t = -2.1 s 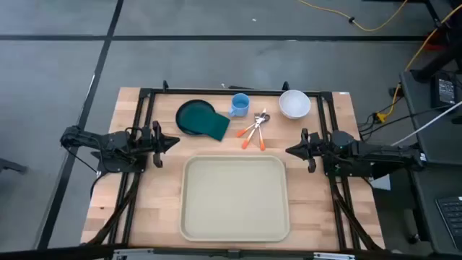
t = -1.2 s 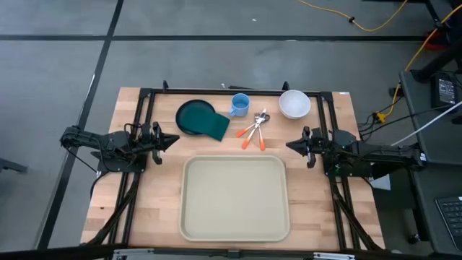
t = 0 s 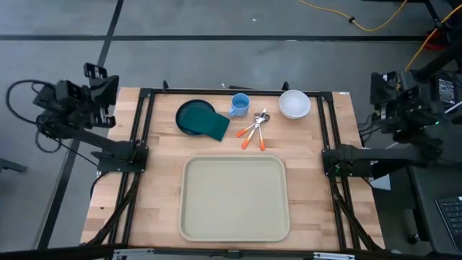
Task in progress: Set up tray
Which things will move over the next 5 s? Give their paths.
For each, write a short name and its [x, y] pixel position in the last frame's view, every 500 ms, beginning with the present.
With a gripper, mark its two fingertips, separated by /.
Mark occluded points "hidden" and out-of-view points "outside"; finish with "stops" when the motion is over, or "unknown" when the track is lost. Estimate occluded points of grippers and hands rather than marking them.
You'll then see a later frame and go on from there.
robot's left gripper: [122, 76]/[122, 76] [146, 74]/[146, 74] [158, 72]/[158, 73] [170, 78]/[170, 78] [186, 82]/[186, 82] [189, 78]/[189, 78] [196, 80]/[196, 80] [211, 84]/[211, 84] [222, 92]/[223, 92] [226, 95]/[226, 95] [230, 106]/[232, 109]
robot's right gripper: [369, 73]/[369, 73] [327, 58]/[327, 58] [301, 62]/[301, 62] [281, 73]/[281, 72] [269, 80]/[269, 80] [260, 86]/[260, 86] [256, 91]/[256, 91] [255, 102]/[256, 99] [259, 103]/[259, 100] [266, 99]/[266, 98] [281, 93]/[281, 93]

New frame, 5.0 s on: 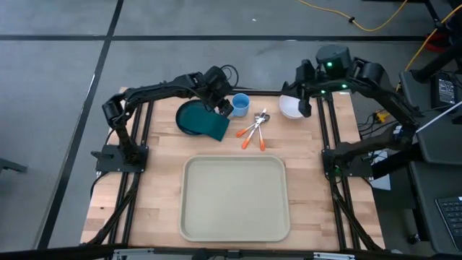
robot's left gripper: [230, 106]/[232, 109] [228, 107]/[232, 112] [228, 112]/[233, 116] [228, 115]/[232, 119] [233, 117]/[237, 121] [226, 115]/[231, 119] [224, 109]/[231, 115] [228, 108]/[235, 115] [227, 108]/[234, 115] [231, 111]/[238, 117] [235, 112]/[236, 113]

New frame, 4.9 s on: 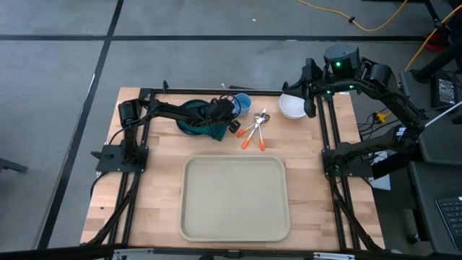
blue mug: [241, 105] [250, 94] [236, 103] [217, 145] [201, 169] [197, 168] [198, 165] stops
robot's left gripper: [235, 112]/[236, 113] [242, 101]/[243, 102] [226, 114]/[227, 115] [200, 157]/[200, 159] [186, 172]/[186, 174] [186, 168]/[186, 170] [187, 166]/[187, 168] [183, 165]/[183, 167] stops
robot's right gripper: [283, 93]/[283, 92] [283, 93]/[283, 92] [280, 91]/[280, 91] [270, 91]/[270, 90] [264, 90]/[264, 90] stops

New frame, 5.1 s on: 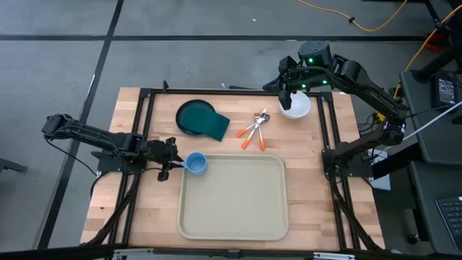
robot's left gripper: [185, 163]/[184, 167] [185, 163]/[184, 171] [184, 153]/[185, 161] [183, 119]/[187, 127] [189, 108]/[194, 116] [189, 102]/[196, 110] stops
robot's right gripper: [263, 89]/[263, 88] [263, 88]/[263, 88] [263, 89]/[263, 89] [259, 93]/[259, 93] [249, 105]/[249, 105] [243, 107]/[244, 107] [244, 103]/[244, 103] [234, 116]/[234, 116] [232, 121]/[234, 119] [233, 128]/[236, 124] [230, 138]/[233, 133]

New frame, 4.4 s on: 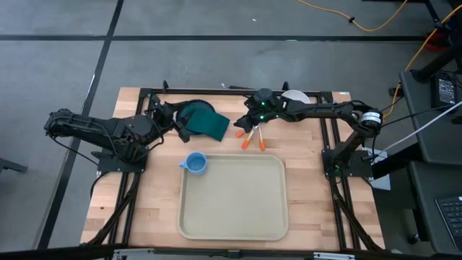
robot's left gripper: [188, 102]/[195, 109] [188, 104]/[195, 112] [188, 104]/[195, 112] [183, 110]/[188, 114] [186, 116]/[189, 118] [192, 116]/[194, 118] [191, 110]/[193, 113] [191, 111]/[193, 113] [191, 111]/[194, 114] [191, 110]/[194, 113] [188, 106]/[190, 108]
robot's right gripper: [233, 126]/[237, 122] [231, 137]/[233, 132] [216, 126]/[217, 120] [216, 105]/[216, 105] [221, 105]/[221, 104] [225, 108]/[225, 108] [228, 121]/[228, 121] [228, 128]/[228, 127] [228, 115]/[228, 114] [230, 112]/[230, 112] [228, 119]/[228, 119]

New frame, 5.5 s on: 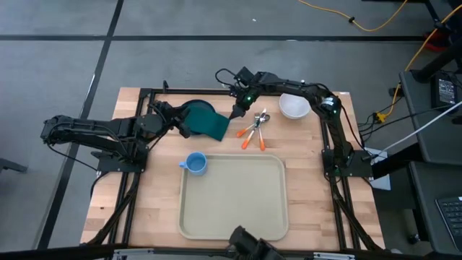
robot's left gripper: [188, 106]/[190, 108] [188, 106]/[191, 108] [189, 107]/[192, 109] [189, 107]/[192, 109] [189, 107]/[192, 109] [190, 108]/[193, 110] [190, 108]/[193, 110] [192, 111]/[195, 113] stops
robot's right gripper: [229, 119]/[231, 117] [228, 121]/[231, 117] [227, 120]/[231, 118] [227, 119]/[233, 117] [226, 118]/[230, 114] [225, 118]/[228, 112] [222, 117]/[227, 114] [221, 119]/[226, 118] [221, 125]/[227, 123] [225, 114]/[232, 113] [215, 91]/[216, 87]

